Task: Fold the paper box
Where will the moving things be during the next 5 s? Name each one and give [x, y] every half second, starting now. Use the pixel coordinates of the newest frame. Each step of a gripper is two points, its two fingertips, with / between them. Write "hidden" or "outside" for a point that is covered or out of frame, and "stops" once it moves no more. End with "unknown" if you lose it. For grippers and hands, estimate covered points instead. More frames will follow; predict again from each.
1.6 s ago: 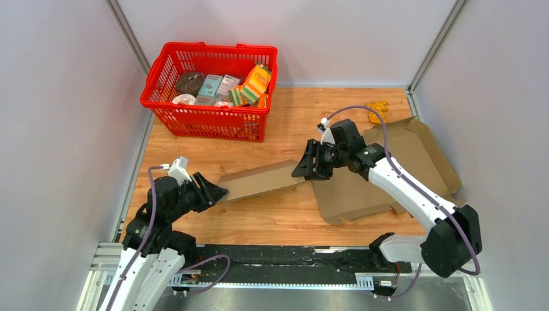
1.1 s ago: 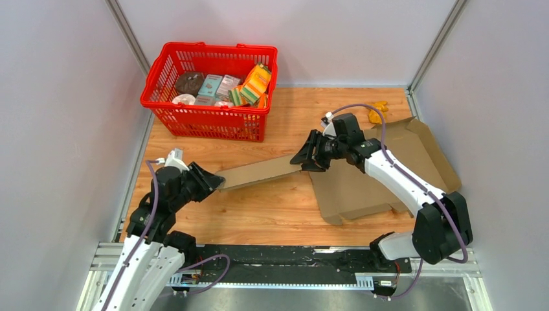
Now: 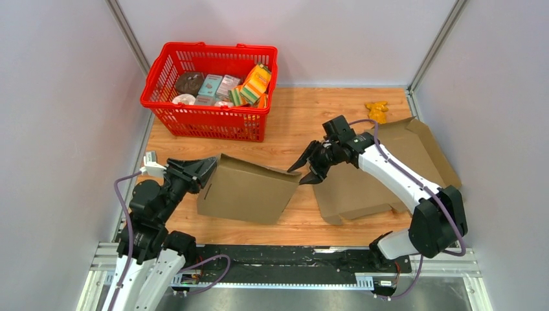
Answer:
closed brown cardboard box: [248, 189] [259, 184] [265, 185] [263, 193] [259, 195] [253, 201] [251, 203] [251, 203] [252, 203] [253, 204] [257, 202]
robot's left gripper: [217, 162]/[217, 158] [219, 157]/[219, 153] [223, 172]/[225, 169] [220, 178]/[221, 175] [216, 195]/[220, 188] [212, 205]/[220, 199] [208, 209]/[218, 205] [196, 194]/[214, 190] [202, 192]/[218, 187] [210, 193]/[220, 190] [212, 193]/[221, 190]
robot's right gripper: [287, 171]/[295, 181] [292, 158]/[302, 167] [296, 162]/[306, 169] [292, 184]/[303, 189] [288, 189]/[303, 193] [282, 181]/[296, 185] [288, 183]/[303, 187] [287, 189]/[300, 194] [288, 191]/[300, 197] [288, 195]/[297, 201] [293, 192]/[299, 196]

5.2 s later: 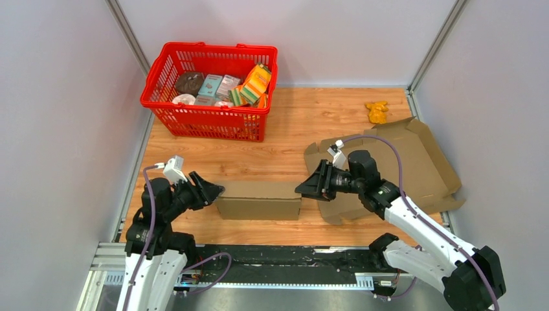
robot's left gripper: [216, 190]/[224, 188] [218, 190]/[230, 186] [216, 194]/[227, 189] [211, 202]/[222, 196] [215, 201]/[222, 197] [211, 199]/[222, 193] [211, 202]/[220, 196] [227, 210]/[233, 202] [235, 187]/[242, 178] [213, 182]/[224, 178] [211, 206]/[217, 204]
robot's right gripper: [295, 190]/[300, 193] [300, 184]/[304, 186] [300, 179]/[307, 182] [301, 181]/[307, 185] [302, 185]/[304, 187] [304, 184]/[305, 185] [304, 183]/[305, 184] [304, 181]/[306, 182] [308, 183]/[309, 184] [311, 160]/[322, 160] [238, 203]/[238, 203]

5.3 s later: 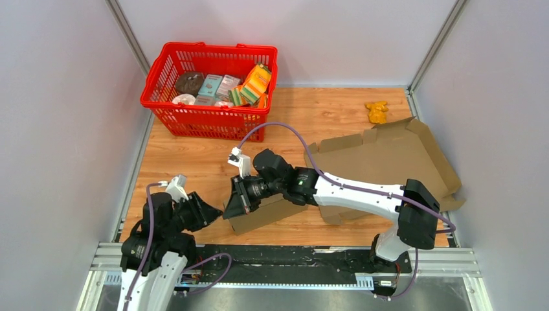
closed brown cardboard box: [269, 204] [270, 203] [271, 203] [271, 203] [271, 203] [269, 200] [264, 194] [210, 182] [200, 196] [170, 195] [165, 194]
robot's left gripper: [216, 213]/[221, 211] [222, 215]/[226, 213] [222, 214]/[227, 212] [222, 214]/[227, 212] [213, 210]/[225, 206] [226, 207]/[237, 203] [225, 204]/[236, 200] [160, 179]/[184, 171] [165, 184]/[183, 178] [179, 183]/[196, 179] [240, 177]/[255, 181]
robot's right gripper: [224, 215]/[224, 215] [224, 212]/[224, 212] [226, 207]/[226, 207] [226, 211]/[226, 211] [273, 166]/[284, 163] [299, 178]/[311, 179] [291, 172]/[300, 171] [252, 179]/[268, 173] [230, 194]/[241, 195] [198, 194]/[214, 194] [373, 172]/[391, 193]

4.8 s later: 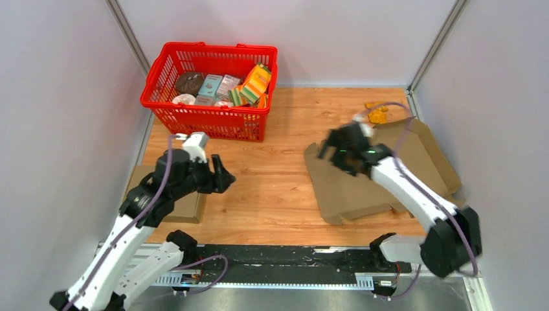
unfolded brown cardboard box blank: [383, 171] [383, 171] [380, 170] [351, 165] [316, 174] [306, 192] [304, 194] [301, 193] [297, 192] [294, 201] [292, 209]
small yellow toy: [377, 112] [377, 112] [377, 112] [367, 101] [356, 90] [356, 90] [356, 90] hidden hidden [356, 90] [356, 90]
robot's left gripper: [219, 176]/[234, 177] [255, 183]/[269, 189] [248, 182]/[262, 189] [245, 183]/[259, 190] [236, 187]/[249, 193] [246, 167]/[264, 172] [250, 172]/[266, 177] [249, 170]/[266, 175] [251, 147]/[266, 150] [260, 125]/[277, 134] [282, 132]/[289, 137]
robot's right gripper: [317, 158]/[340, 169] [425, 180]/[434, 205] [431, 207]/[434, 216] [407, 179]/[407, 179] [371, 159]/[371, 159] [366, 157]/[393, 166] [318, 122]/[334, 121] [313, 136]/[313, 136] [315, 129]/[315, 129] [305, 141]/[305, 141] [302, 143]/[302, 143]

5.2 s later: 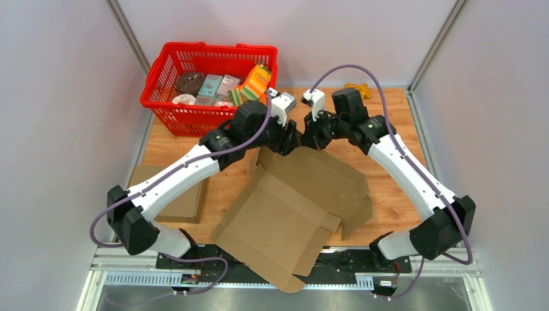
robot's left gripper: [290, 135]/[300, 143] [290, 140]/[302, 147] [241, 164]/[249, 165] [245, 173]/[247, 172] [258, 175]/[259, 175] [270, 186]/[271, 186] [263, 186]/[271, 186] [247, 145]/[263, 148] [260, 137]/[266, 139] [258, 140]/[258, 140] [255, 143]/[255, 143]
robot's right gripper: [300, 142]/[300, 142] [298, 144]/[298, 144] [296, 146]/[296, 146] [296, 146]/[296, 146] [296, 145]/[296, 145] [294, 147]/[294, 147] [294, 146]/[294, 146] [288, 141]/[288, 141] [283, 143]/[283, 143] [281, 144]/[288, 136] [294, 133]/[317, 143]

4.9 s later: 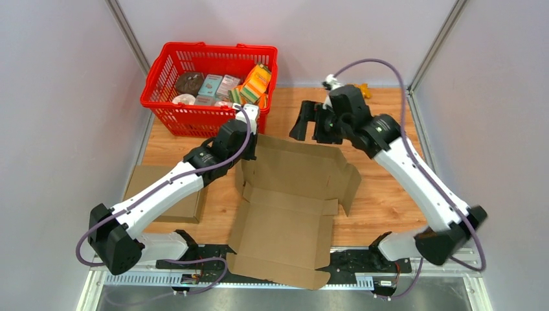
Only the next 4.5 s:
unfolded brown cardboard box blank: [290, 210] [290, 210] [290, 211] [306, 195] [312, 182] [312, 184] [313, 188] [314, 192] stops
robot's left gripper: [255, 143]/[255, 143] [253, 146]/[253, 146] [254, 147]/[254, 147] [235, 150]/[246, 152] [218, 167]/[234, 167] [243, 161]/[255, 164] [257, 162]/[265, 165] [249, 170]/[260, 174] [262, 171]/[269, 174] [260, 166]/[269, 168]
robot's right gripper: [291, 134]/[316, 137] [287, 136]/[296, 160] [294, 143]/[295, 148] [301, 139]/[301, 139] [295, 134]/[295, 134] [293, 134]/[293, 134] [292, 136]/[292, 136] [296, 139]/[296, 139] stops

